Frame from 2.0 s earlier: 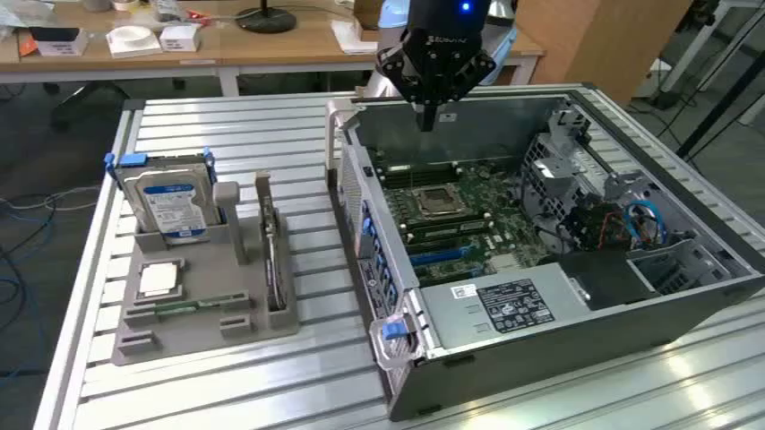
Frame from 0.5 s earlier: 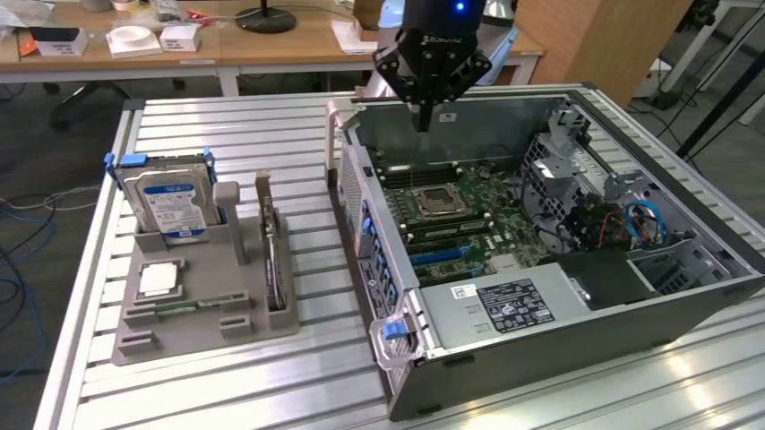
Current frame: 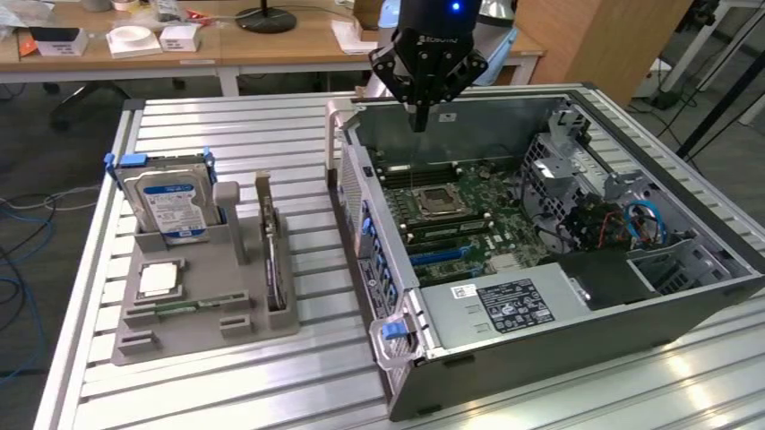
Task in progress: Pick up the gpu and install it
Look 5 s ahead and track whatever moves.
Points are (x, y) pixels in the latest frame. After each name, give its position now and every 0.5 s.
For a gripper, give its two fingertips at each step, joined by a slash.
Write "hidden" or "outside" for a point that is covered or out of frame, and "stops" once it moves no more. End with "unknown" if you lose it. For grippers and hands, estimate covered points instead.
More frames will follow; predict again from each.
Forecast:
gripper: (415, 130)/(415, 130) (411, 130)/(411, 130) (406, 130)/(406, 130) (401, 131)/(401, 131) (397, 131)/(397, 131) (393, 132)/(393, 132) (388, 132)/(388, 132) (383, 132)/(383, 132) (378, 133)/(378, 133) (373, 133)/(372, 133) (368, 134)/(367, 134)

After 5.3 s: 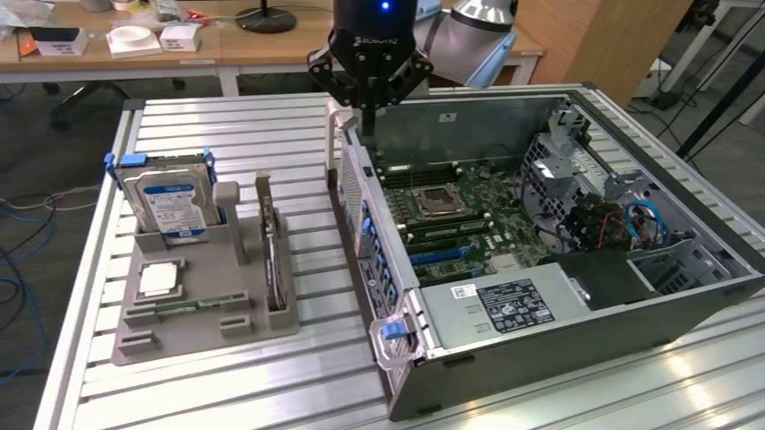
gripper: (365, 134)/(364, 134) (360, 134)/(359, 134) (355, 135)/(354, 135) (349, 135)/(349, 135) (344, 136)/(343, 136) (338, 136)/(337, 136) (332, 136)/(332, 137) (327, 137)/(326, 137) (321, 137)/(320, 137) (314, 138)/(313, 138) (305, 139)/(305, 139)

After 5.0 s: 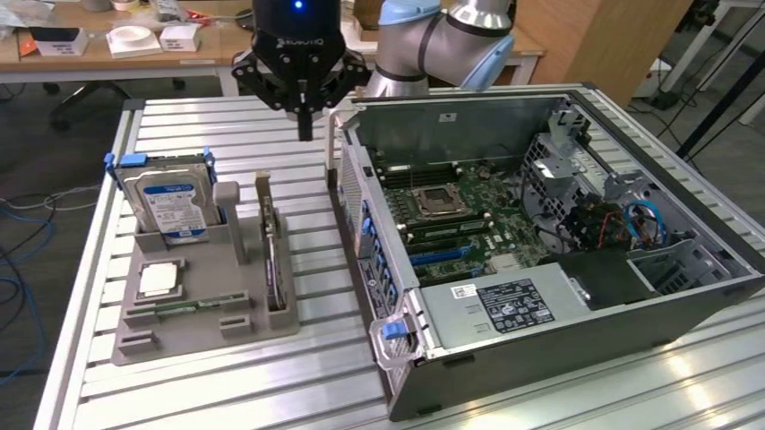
gripper: (305, 139)/(305, 139) (300, 139)/(299, 139) (294, 140)/(293, 140) (288, 140)/(288, 140) (282, 141)/(282, 141) (276, 141)/(276, 141) (270, 142)/(270, 142) (265, 142)/(264, 142) (259, 143)/(259, 143) (255, 143)/(254, 143) (250, 143)/(249, 143)

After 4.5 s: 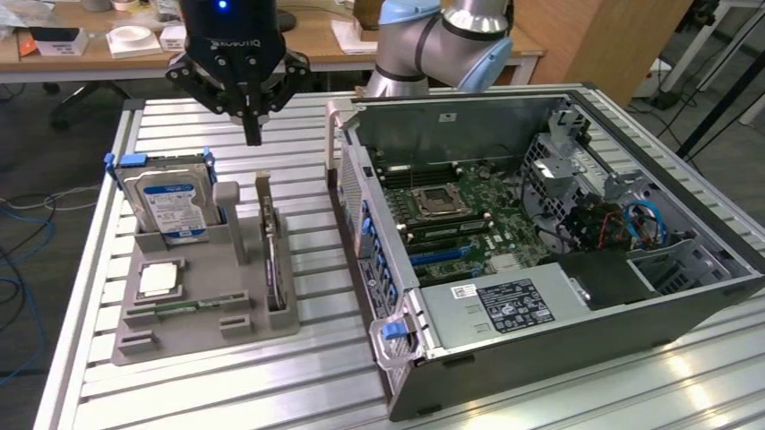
gripper: (255, 143)/(254, 143) (250, 143)/(249, 143) (248, 144)/(247, 144) (248, 144)/(247, 144) (248, 144)/(247, 144) (255, 144)/(240, 144) stops

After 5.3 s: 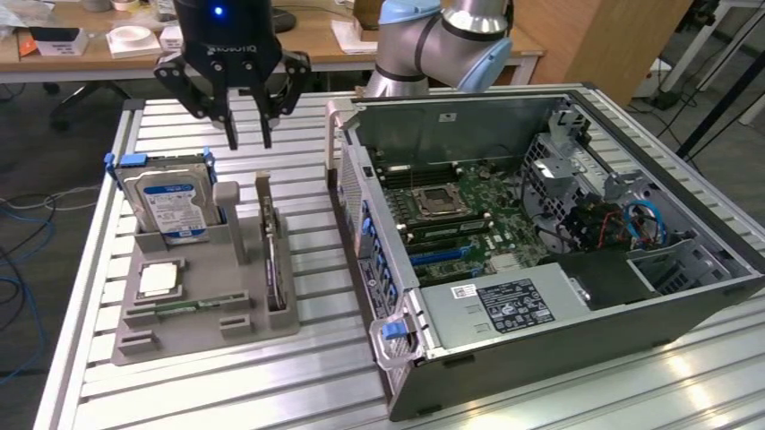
gripper: (266, 146)/(236, 147) (267, 148)/(237, 149) (267, 149)/(237, 151) (268, 151)/(238, 152) (268, 152)/(238, 153) (268, 152)/(238, 154) (268, 154)/(238, 155) (268, 156)/(238, 157) (268, 158)/(239, 160) stops

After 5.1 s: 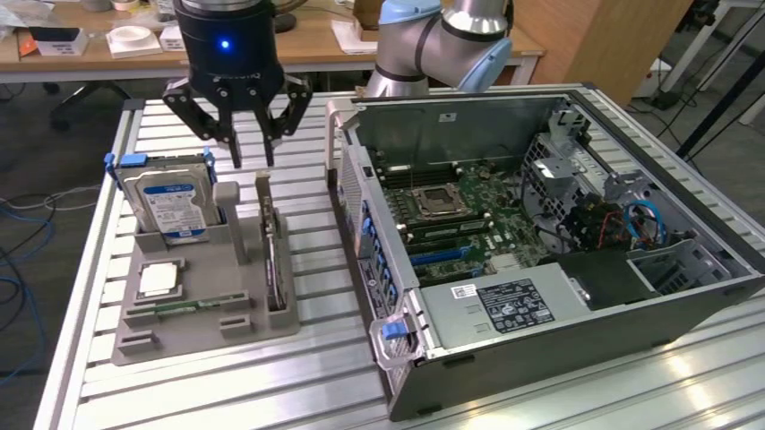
gripper: (269, 164)/(240, 165) (269, 166)/(240, 168) (270, 168)/(241, 170) (270, 171)/(242, 172) (271, 173)/(242, 174) (271, 175)/(243, 176) (272, 177)/(243, 179) (272, 180)/(244, 181) (272, 182)/(244, 184) stops

